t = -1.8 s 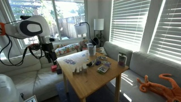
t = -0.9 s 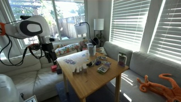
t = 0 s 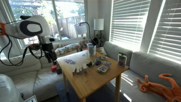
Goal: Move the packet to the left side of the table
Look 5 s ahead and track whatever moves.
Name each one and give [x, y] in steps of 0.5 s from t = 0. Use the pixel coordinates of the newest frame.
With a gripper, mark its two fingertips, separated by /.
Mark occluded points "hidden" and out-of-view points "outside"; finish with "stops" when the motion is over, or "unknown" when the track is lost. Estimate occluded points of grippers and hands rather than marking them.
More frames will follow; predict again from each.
gripper: [56, 64]/[51, 63] [68, 64]/[65, 61] [78, 65]/[76, 60] [83, 65]/[81, 58] [95, 72]/[90, 63] [98, 73]/[92, 64] [97, 73]/[91, 64] [105, 77]/[99, 67] [108, 77]/[101, 68] [105, 75]/[100, 68] [106, 75]/[102, 69]

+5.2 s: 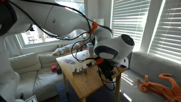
clear packet with green top: hidden hidden hidden [92, 56] [84, 52] [74, 48] [71, 49] [69, 51] [66, 52] [65, 52] [63, 53]
gripper: [106, 75]/[102, 69] [104, 72]/[103, 71] [105, 67]/[105, 67] [92, 54]/[92, 54] [82, 49]/[82, 49] [75, 46]/[75, 46] [66, 49]/[66, 49] [64, 52]/[64, 52] [67, 50]/[67, 50] [66, 49]/[66, 49] [64, 51]/[64, 51]

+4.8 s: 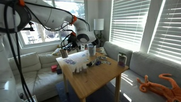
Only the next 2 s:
clear packet with green top: [63, 53] [63, 55] [64, 55] [64, 56] [65, 57]
gripper: [65, 50]/[65, 50] [65, 52]/[65, 52] [65, 53]/[65, 53] [65, 53]/[65, 53] [66, 55]/[67, 53]

